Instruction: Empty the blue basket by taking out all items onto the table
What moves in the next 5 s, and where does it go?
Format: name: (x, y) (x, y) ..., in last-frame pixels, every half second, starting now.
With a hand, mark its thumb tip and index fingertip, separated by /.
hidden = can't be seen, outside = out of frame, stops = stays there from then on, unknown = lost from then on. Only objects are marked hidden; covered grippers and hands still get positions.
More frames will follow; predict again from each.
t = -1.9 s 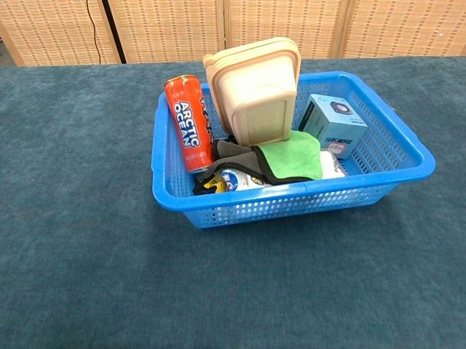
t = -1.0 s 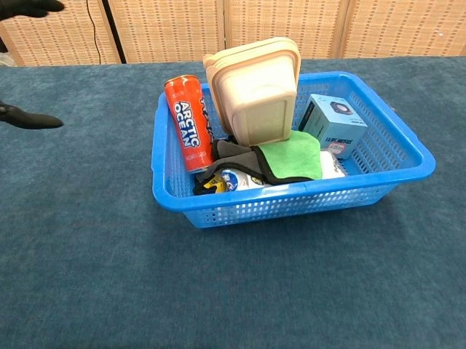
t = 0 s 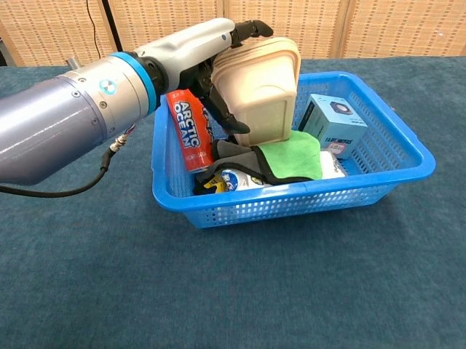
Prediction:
beige lidded food container: (253, 92) (232, 37) (152, 10) (86, 33) (121, 81) (124, 113) stops
orange soda can: (191, 124) (191, 124) (191, 124) (191, 124) (191, 124) (191, 124) (193, 124) (199, 123) (203, 117) (180, 70) (98, 52)
left robot hand: (248, 131)/(272, 33) (230, 43)/(257, 10) (146, 3)/(175, 0) (78, 42)/(104, 0) (90, 71)/(138, 0) (123, 80)/(189, 8) (155, 97)/(225, 45) (179, 109)/(242, 81) (185, 109)/(227, 92) (159, 63)/(196, 37) (74, 53)/(105, 17)

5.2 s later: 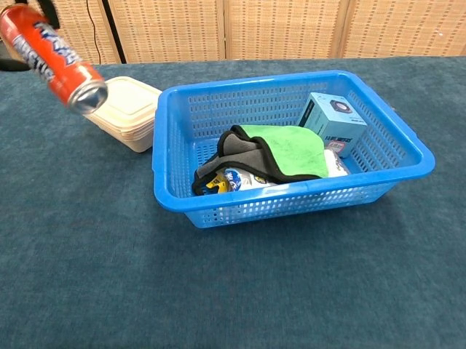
orange soda can: (52, 60) (47, 150) (78, 160) (73, 163) stops
green and gray cloth: (266, 155) (266, 155) (266, 155) (266, 155) (266, 154) (263, 140) (205, 72) (92, 39) (29, 83) (36, 129) (38, 138)
light blue speaker box: (332, 126) (332, 126) (332, 126) (332, 126) (332, 126) (328, 127) (317, 129) stops
left robot hand: (30, 66)/(57, 28) (25, 156)/(52, 122) (60, 137)/(108, 46) (181, 129)/(244, 39) (240, 166)/(295, 110) (252, 146)/(291, 125) (202, 67)/(234, 57) (80, 17)/(106, 12) (0, 44)/(18, 29) outside outside

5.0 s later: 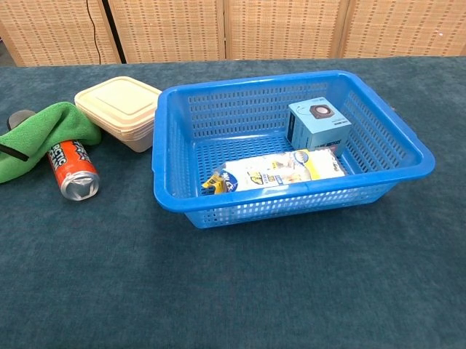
light blue speaker box: (317, 129) (317, 129) (317, 129) (317, 129) (317, 129) (317, 129) (317, 126) (337, 77) (401, 29) (441, 87) (434, 155)
right robot hand: outside (334, 123)/(265, 53) (324, 140)/(259, 83) (328, 144)/(266, 90) (336, 142)/(276, 90) (344, 148)/(284, 98) (337, 148)/(283, 103) (353, 97)/(305, 62) (418, 45)/(371, 14) (443, 66)/(408, 18) (376, 81)/(335, 25)

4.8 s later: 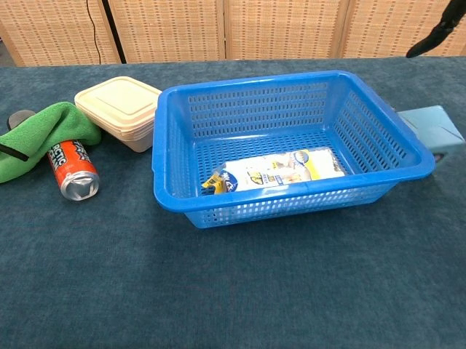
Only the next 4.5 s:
light blue speaker box: (430, 135) (440, 187) stops
white and yellow plastic package: (277, 177) (277, 177) (277, 177) (277, 177) (277, 177) (277, 175) (263, 142) (314, 44) (380, 19) (418, 81)
right robot hand: (408, 55)/(386, 0) (328, 119)/(258, 62) (315, 159)/(251, 110) (314, 168)/(261, 114) (329, 187)/(269, 135) (329, 190)/(271, 146) (293, 156)/(253, 110) (332, 32)/(294, 20) (390, 4)/(358, 0) (398, 25)/(371, 0)

